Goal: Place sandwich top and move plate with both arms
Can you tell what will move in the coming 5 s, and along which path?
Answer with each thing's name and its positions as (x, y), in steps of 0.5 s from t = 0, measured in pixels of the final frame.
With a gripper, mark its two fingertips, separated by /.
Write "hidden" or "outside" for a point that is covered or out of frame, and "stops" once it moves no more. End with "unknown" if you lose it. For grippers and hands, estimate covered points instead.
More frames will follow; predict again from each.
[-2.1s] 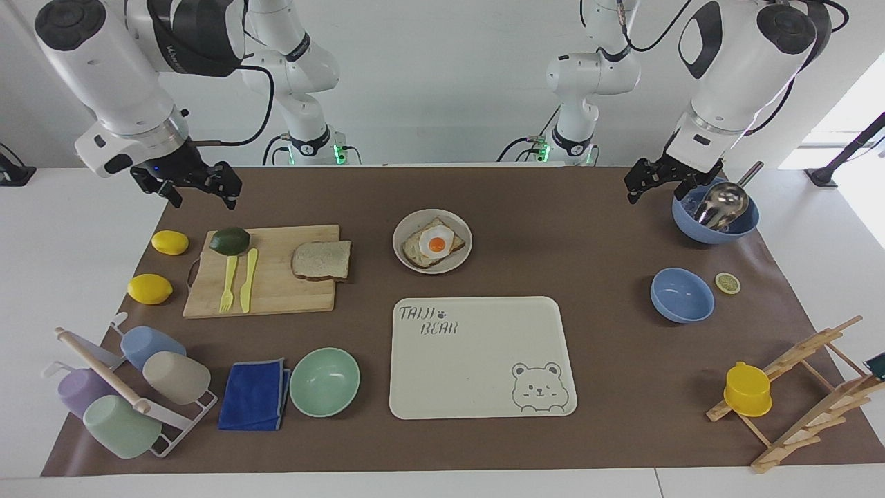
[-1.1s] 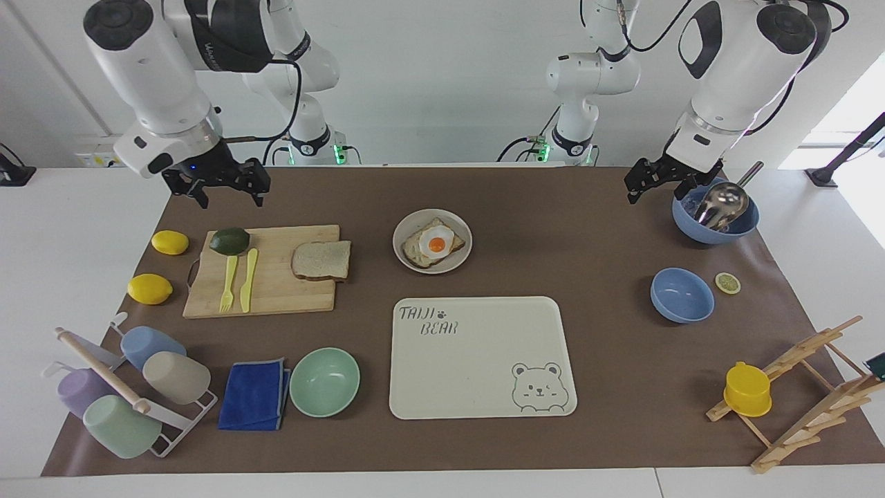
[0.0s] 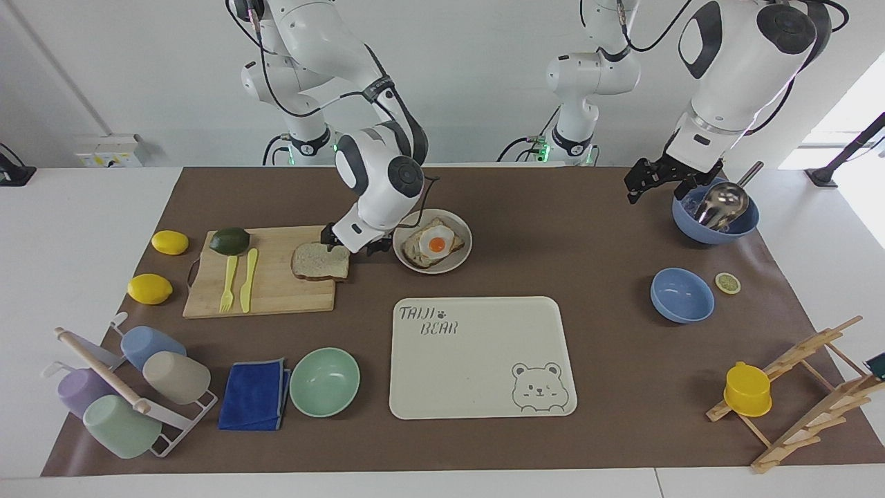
plain bread slice: (321, 260) (321, 260) (321, 260) (319, 261) (333, 258) (390, 243) (417, 239) (430, 235) stops
robot's right gripper: (330, 249)/(366, 253) (326, 253)/(357, 256) (326, 254)/(355, 257) (330, 254)/(349, 256) (344, 250)/(348, 250) (405, 225)/(408, 225) (435, 225)/(437, 226) (444, 219)/(447, 219) (445, 221)/(448, 222) (446, 224)/(471, 225) (370, 239)/(412, 243)

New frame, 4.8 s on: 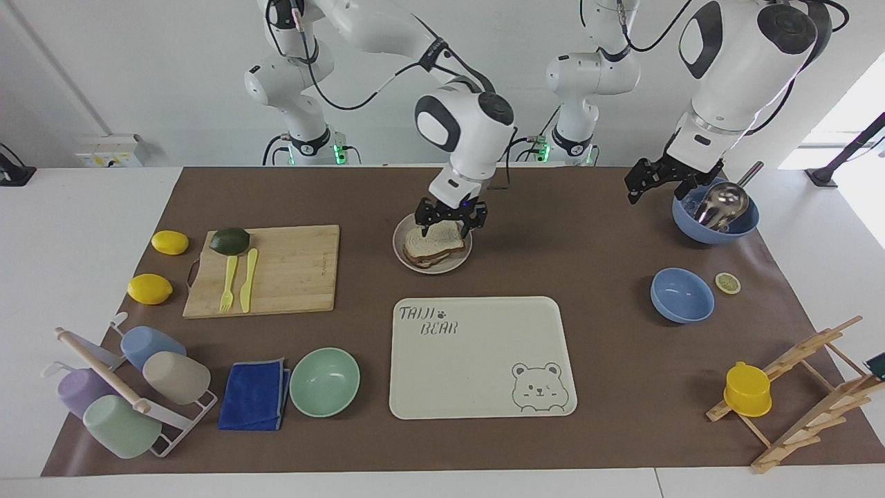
plain bread slice: (434, 239) (434, 239) (434, 239) (434, 239) (434, 239) (434, 239) (434, 239) (432, 236) (428, 230) (443, 244) (462, 282)
round beige plate: (433, 241) (433, 241) (433, 241) (433, 241) (433, 241) (433, 241) (433, 241) (431, 236) (430, 231) (445, 244) (463, 281)
egg-topped bread slice: (433, 245) (433, 245) (433, 245) (433, 245) (433, 245) (433, 245) (433, 245) (431, 240) (429, 235) (445, 249) (462, 286)
robot's left gripper: (635, 200)/(677, 195) (613, 207)/(655, 202) (520, 217)/(557, 216) (480, 226)/(513, 228) (462, 227)/(491, 229) (458, 230)/(483, 232) (460, 231)/(472, 232) (461, 231)/(469, 232) (464, 232)/(466, 232) (482, 239)/(483, 239) (506, 273)/(507, 273)
robot's right gripper: (425, 234)/(461, 236) (305, 212)/(350, 218) (219, 188)/(268, 191) (210, 184)/(259, 184) (203, 184)/(252, 185) (201, 184)/(250, 185) (199, 182)/(248, 184) (198, 182)/(248, 183) (198, 181)/(248, 183) stops

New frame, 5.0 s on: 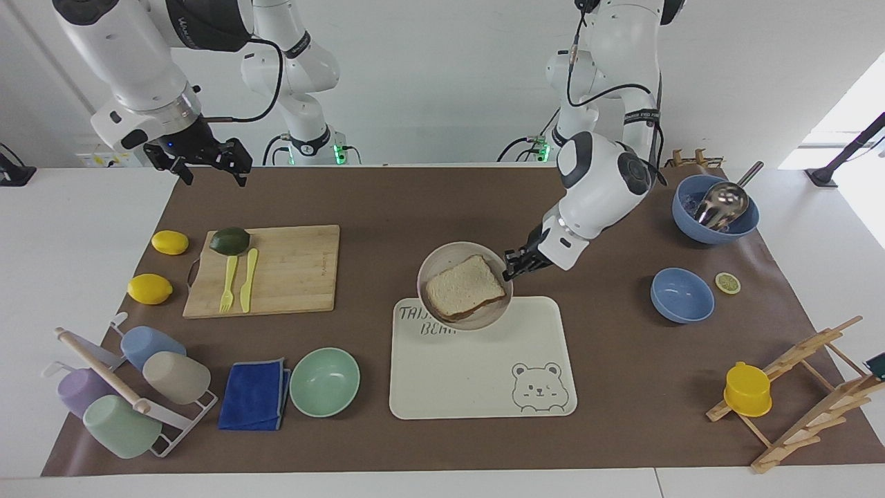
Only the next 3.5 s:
plain bread slice: (463, 286) (480, 346) (486, 352) stops
round beige plate: (465, 285) (479, 345) (486, 352) stops
egg-topped bread slice: (463, 290) (479, 349) (486, 355) stops
robot's left gripper: (507, 279)/(508, 279) (522, 332)/(523, 332) (527, 339)/(528, 339) (531, 342)/(544, 339) (595, 311)/(629, 302) (626, 243)/(667, 235) (620, 206)/(660, 200) (621, 196)/(663, 192)
robot's right gripper: (191, 180)/(241, 182) (191, 180)/(241, 182) (191, 180)/(241, 182) (191, 180)/(241, 182) (191, 180)/(241, 182) (191, 176)/(241, 178) (203, 174)/(252, 174) (205, 170)/(254, 170)

